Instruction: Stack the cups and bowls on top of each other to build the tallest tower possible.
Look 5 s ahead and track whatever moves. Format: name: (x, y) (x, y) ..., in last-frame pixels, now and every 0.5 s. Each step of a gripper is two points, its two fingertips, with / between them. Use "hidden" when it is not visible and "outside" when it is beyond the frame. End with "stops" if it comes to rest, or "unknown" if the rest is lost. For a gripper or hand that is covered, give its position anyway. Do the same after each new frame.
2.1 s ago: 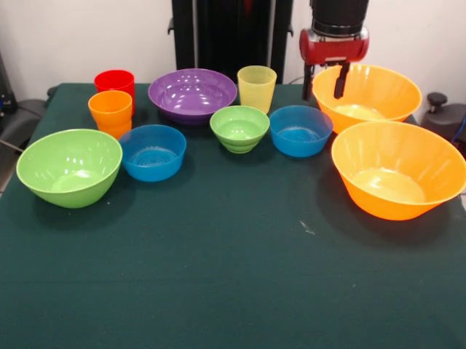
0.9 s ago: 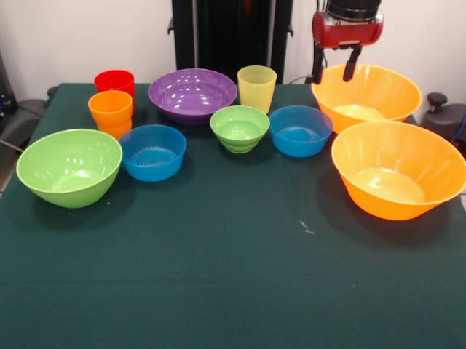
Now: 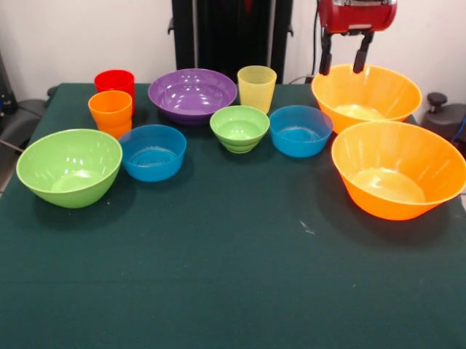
gripper: (356, 72)/(332, 74) (358, 79)/(331, 78) (367, 73)/(339, 70) (354, 76)/(326, 72) (333, 79)/(304, 75) (278, 73)/(248, 69) (223, 67)/(195, 63) (224, 77)/(196, 74) (244, 98)/(217, 98) (267, 112)/(240, 114) (271, 126)/(244, 128)

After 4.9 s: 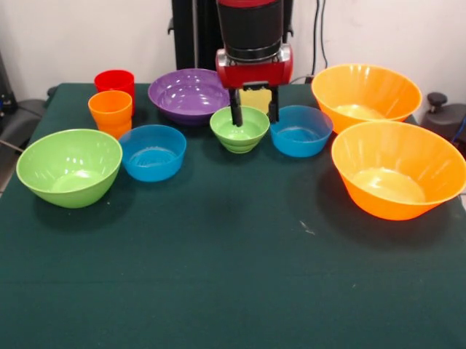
gripper: (272, 123)/(245, 125) (265, 133)/(239, 135) (253, 130)/(226, 132) (218, 131)/(191, 132) (204, 135)/(178, 136) (206, 140)/(180, 142) (215, 144)/(190, 147) (210, 146)/(185, 149) (197, 148)/(172, 151) (193, 150)/(168, 153) (197, 156)/(172, 160)

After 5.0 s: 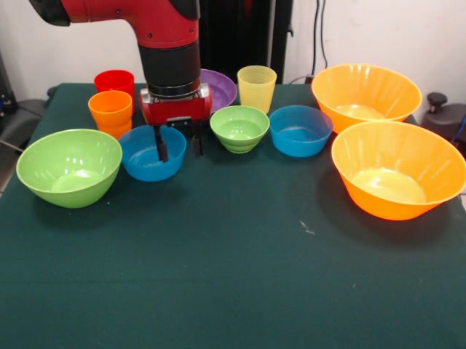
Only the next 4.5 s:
translucent blue bowl: (152, 153) (152, 153) (151, 151) (140, 138) (129, 124) (124, 120) stops
orange cup: (111, 115) (111, 115) (111, 115) (101, 111) (82, 106) (75, 105) stops
red cup: (115, 92) (115, 92) (115, 92) (114, 90) (109, 88) (103, 87) stops
gripper: (197, 156)/(172, 159) (200, 159)/(175, 163) (201, 160)/(177, 163) (190, 150)/(167, 152) (178, 139)/(156, 140) (182, 130)/(160, 132) (197, 123)/(176, 126) (207, 120)/(186, 123) (204, 117)/(182, 119) (200, 113)/(178, 115)

